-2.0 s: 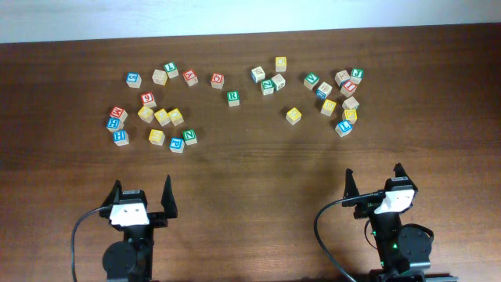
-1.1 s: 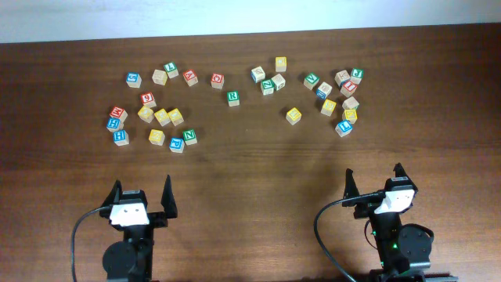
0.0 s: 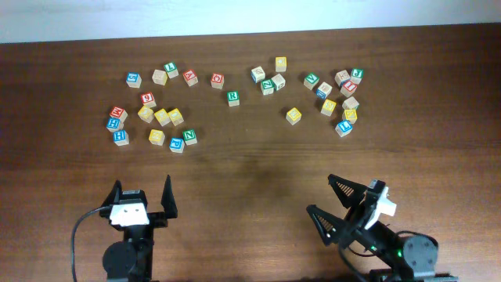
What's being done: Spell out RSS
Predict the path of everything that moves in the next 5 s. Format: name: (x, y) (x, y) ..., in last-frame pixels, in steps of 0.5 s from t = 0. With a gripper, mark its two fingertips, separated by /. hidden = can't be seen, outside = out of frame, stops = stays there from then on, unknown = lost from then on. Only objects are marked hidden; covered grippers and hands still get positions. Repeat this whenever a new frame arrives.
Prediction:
robot's right gripper: (311, 206)/(328, 181) (351, 203)/(376, 161) (270, 110)/(298, 82) (218, 90)/(251, 69) (207, 88)/(237, 75) (213, 97)/(240, 88) (217, 97)/(240, 92) (222, 99)/(237, 95) (227, 100)/(235, 98) (234, 102)/(240, 101) (246, 115)/(251, 114)

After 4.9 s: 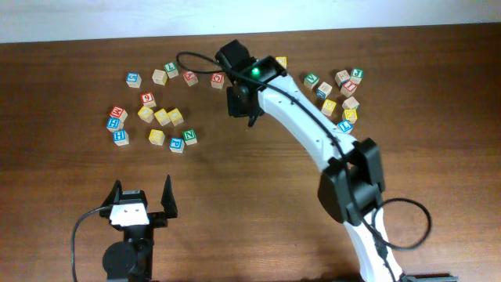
robot's right gripper: (244, 110)/(249, 109) (243, 151)/(248, 151) (236, 156)/(243, 155) (235, 151)/(243, 150) (235, 155)/(244, 154) (235, 156)/(242, 155) (235, 155)/(242, 155) (237, 156)/(245, 156) (237, 156)/(245, 156) (235, 157)/(245, 157) (232, 142)/(253, 141)

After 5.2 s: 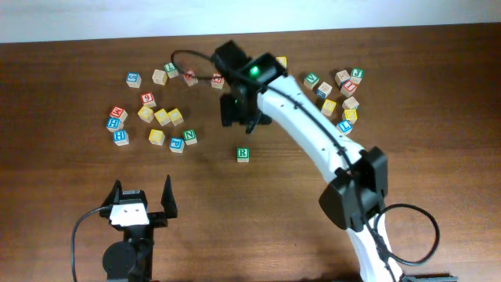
robot's right gripper: (230, 121)/(254, 120) (268, 130)/(270, 130) (259, 154)/(259, 154) (251, 157)/(251, 157) (251, 157)/(251, 157) (255, 158)/(255, 158) (250, 160)/(250, 160) (250, 156)/(250, 156) (252, 156)/(252, 156) (277, 117)/(298, 118) (326, 89)/(349, 97)

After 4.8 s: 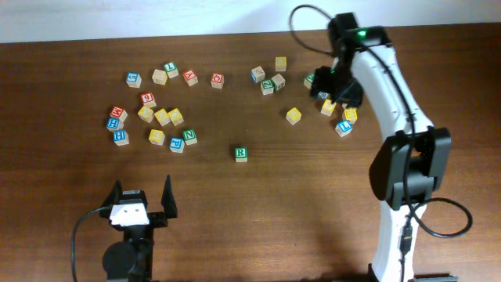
yellow S block: (328, 107) (328, 107) (328, 107) (328, 107) (328, 107) (328, 108) (328, 109) (327, 111) (320, 119) (294, 132) (273, 139)
robot's right gripper: (317, 96)/(343, 103) (323, 88)/(344, 95) (316, 95)/(335, 101) (315, 101)/(333, 106) (315, 106)/(333, 110) (319, 104)/(336, 109) (321, 105)/(332, 108) (323, 107)/(330, 109) (316, 114)/(323, 116) (297, 131)/(305, 132) (259, 140)/(267, 140)

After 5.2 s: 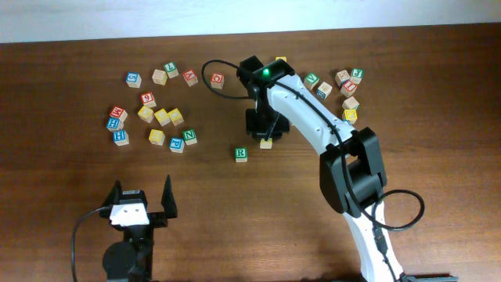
yellow S block: (266, 141) (260, 151) stops
robot's left gripper: (120, 181)/(164, 178) (120, 181)/(164, 178) (120, 181)/(164, 178) (120, 181)/(164, 178) (120, 181)/(164, 178) (120, 181)/(164, 178) (120, 181)/(164, 178) (120, 181)/(164, 178) (120, 181)/(163, 178) (120, 181)/(164, 178) (168, 178)/(203, 194)
robot's right gripper: (260, 140)/(268, 140) (255, 150)/(262, 150) (255, 154)/(264, 153) (253, 154)/(262, 154) (250, 152)/(265, 151) (289, 112)/(309, 116) (359, 107)/(392, 124) (362, 109)/(396, 126) stops

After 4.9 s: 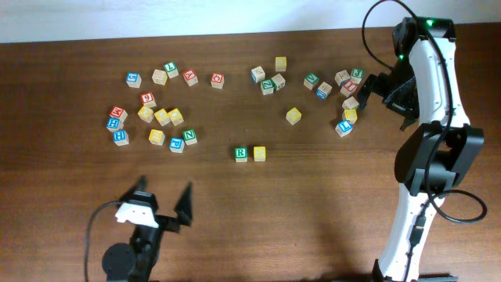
robot's left gripper: (144, 177)/(184, 183) (155, 174)/(195, 206) (130, 125)/(178, 133) (132, 121)/(174, 120) (120, 121)/(161, 117) (135, 133)/(168, 132) (137, 137)/(160, 134) (148, 140)/(168, 138) (156, 145)/(165, 143) (171, 145)/(178, 138) (162, 150)/(170, 135)

